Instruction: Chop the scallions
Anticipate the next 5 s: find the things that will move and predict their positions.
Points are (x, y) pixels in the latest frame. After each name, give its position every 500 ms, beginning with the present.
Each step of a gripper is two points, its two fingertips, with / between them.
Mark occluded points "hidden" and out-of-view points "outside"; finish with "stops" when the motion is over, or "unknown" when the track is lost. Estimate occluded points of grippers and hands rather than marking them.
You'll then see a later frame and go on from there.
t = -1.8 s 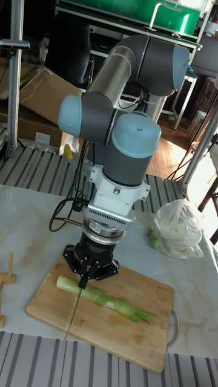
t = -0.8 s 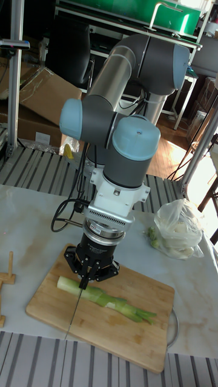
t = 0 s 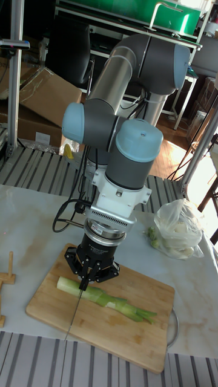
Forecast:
kitchen knife with black handle: (78, 304) (79, 304) (80, 304) (80, 305) (80, 306) (77, 310) (77, 313) (76, 317) (75, 320) (76, 318) (78, 313)
leafy green scallion: (107, 301) (108, 302) (109, 302) (109, 303) (109, 303) (107, 303) (108, 305) (108, 307) (108, 309) (108, 310) (114, 312)
pale scallion piece: (70, 286) (71, 286) (72, 286) (72, 286) (71, 287) (69, 288) (69, 290) (69, 292) (69, 293) (70, 292) (70, 290)
green scallion piece: (94, 295) (95, 295) (96, 296) (97, 296) (96, 296) (94, 297) (94, 299) (95, 301) (95, 303) (96, 302) (97, 302)
black two-finger gripper: (81, 288)/(85, 289) (82, 288)/(86, 290) (83, 289)/(87, 290) (83, 289)/(87, 290) (82, 290)/(86, 291) (80, 293)/(84, 295) (80, 297)/(84, 298) (79, 301)/(83, 302) (78, 303)/(83, 305) (79, 301)/(83, 303) (81, 297)/(85, 298)

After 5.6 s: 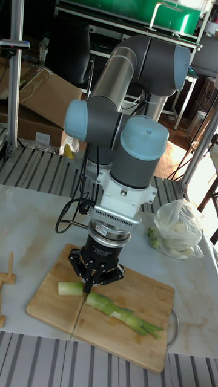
kitchen knife with black handle: (81, 307) (81, 305) (88, 306) (106, 310) (111, 311) (112, 313) (112, 316) (112, 319) (112, 322) (112, 324) (112, 325)
black two-finger gripper: (84, 291)/(89, 292) (84, 289)/(88, 290) (91, 289)/(95, 290) (108, 291)/(113, 292) (112, 291)/(116, 293) (113, 293)/(117, 295) (113, 296)/(118, 298) (114, 299)/(118, 301) (114, 302)/(118, 304) (114, 305)/(119, 306) (113, 305)/(118, 307)

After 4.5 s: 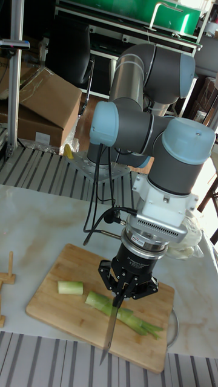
kitchen knife with black handle: (112, 324) (112, 325) (111, 325) (111, 325) (111, 325) (111, 325) (110, 325) (110, 326) (109, 327) stops
black two-finger gripper: (114, 305)/(119, 306) (113, 305)/(118, 307) (113, 306)/(117, 307) (113, 306)/(117, 307) (113, 305)/(117, 307) (113, 306)/(117, 307) (112, 306)/(117, 308) (112, 307)/(116, 308) (112, 308)/(116, 309) (111, 309)/(116, 310) (112, 310)/(116, 311)

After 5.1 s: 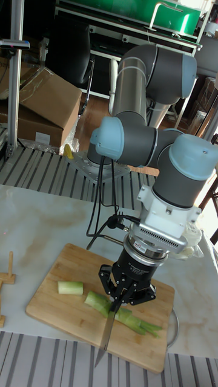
kitchen knife with black handle: (109, 328) (109, 330) (109, 331) (108, 332) (107, 333) (107, 333) (106, 332) (104, 324) (104, 322) stops
leafy green scallion: (122, 315) (122, 315) (122, 315) (122, 315) (122, 315) (122, 315) (121, 315) (119, 311) (120, 310) (121, 310) (121, 310)
pale scallion piece: (71, 288) (71, 288) (71, 288) (71, 288) (71, 288) (71, 288) (71, 288) (71, 288) (68, 287) (65, 285) (65, 285)
green scallion piece: (98, 303) (98, 303) (98, 303) (98, 303) (98, 303) (97, 303) (97, 302) (96, 298) (96, 297) stops
black two-finger gripper: (112, 310)/(116, 311) (111, 311)/(116, 312) (111, 311)/(115, 313) (110, 312)/(114, 314) (110, 313)/(114, 315) (109, 314)/(114, 315) (109, 313)/(113, 315) (106, 308)/(111, 310) (107, 307)/(111, 309) (108, 307)/(113, 308) (109, 306)/(114, 308)

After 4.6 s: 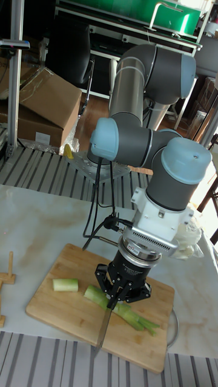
kitchen knife with black handle: (105, 322) (106, 322) (106, 322) (108, 324) (109, 327) (110, 327) (110, 325) (110, 323) (116, 324) (127, 327) (137, 330)
leafy green scallion: (121, 310) (122, 310) (122, 310) (128, 313) (135, 318) (137, 319) stops
black two-finger gripper: (108, 307)/(113, 308) (109, 306)/(114, 308) (110, 306)/(115, 307) (112, 307)/(116, 309) (113, 309)/(117, 311) (113, 309)/(118, 310) (113, 307)/(117, 308) (113, 304)/(117, 306) (119, 306)/(124, 307) (129, 309)/(134, 310) (140, 312)/(145, 313)

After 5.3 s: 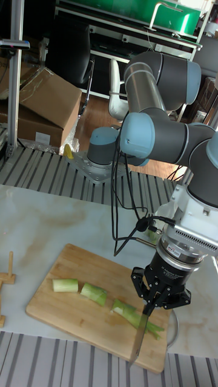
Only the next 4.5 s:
kitchen knife with black handle: (142, 331) (140, 332) (139, 333) (138, 331) (137, 329) (137, 330) (137, 331) (135, 333) (134, 335) (133, 336)
black two-finger gripper: (144, 313)/(149, 315) (143, 314)/(148, 315) (142, 314)/(146, 316) (141, 312)/(146, 314) (140, 311)/(145, 313) (139, 312)/(144, 313) (139, 313)/(144, 315) (138, 315)/(143, 316) (136, 317)/(141, 318) (136, 318)/(140, 319)

